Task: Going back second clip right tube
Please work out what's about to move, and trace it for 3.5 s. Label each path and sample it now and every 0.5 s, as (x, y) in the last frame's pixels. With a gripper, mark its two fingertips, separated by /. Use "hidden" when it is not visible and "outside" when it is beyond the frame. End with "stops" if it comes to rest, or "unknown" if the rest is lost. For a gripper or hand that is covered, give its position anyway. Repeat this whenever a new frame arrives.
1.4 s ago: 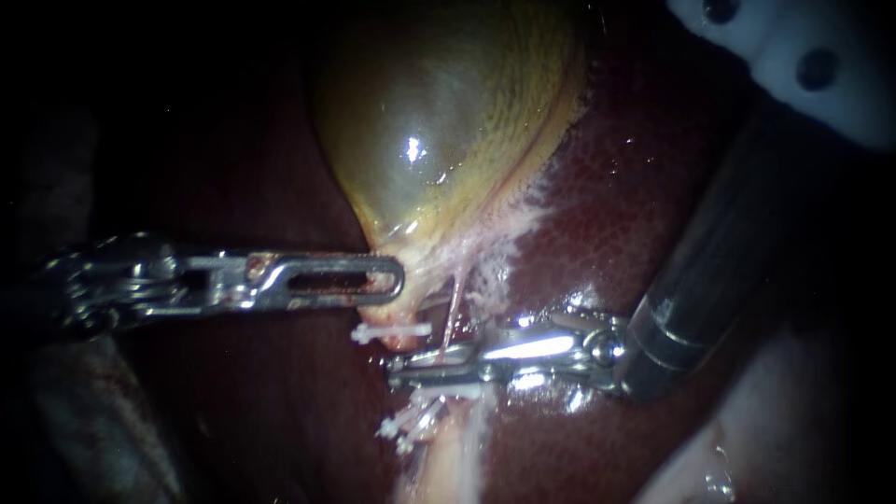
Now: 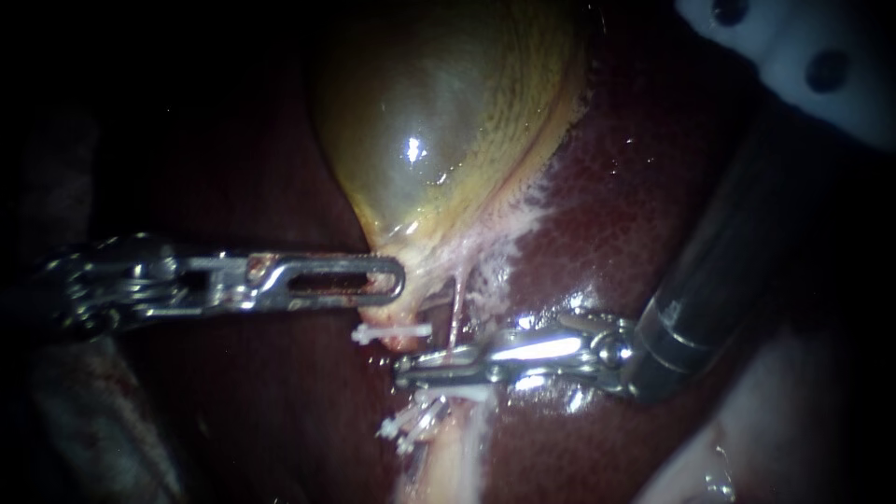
white surgical clip: (441, 364) (449, 361) (451, 361) (449, 361) (448, 360) (451, 360) (459, 361) (467, 361)
left gripper: (406, 280)/(402, 284) (406, 280)/(402, 284) (406, 280)/(402, 284) (406, 280)/(402, 284) (406, 280)/(402, 284) (412, 282)/(407, 286) (426, 286)/(421, 290) (440, 290)/(434, 295)
right gripper: (396, 364)/(398, 381) (412, 355)/(410, 393) (421, 345)/(418, 395) (441, 332)/(441, 388) (471, 318)/(476, 378) (501, 306)/(509, 370) (531, 297)/(538, 363) (561, 287)/(568, 357)

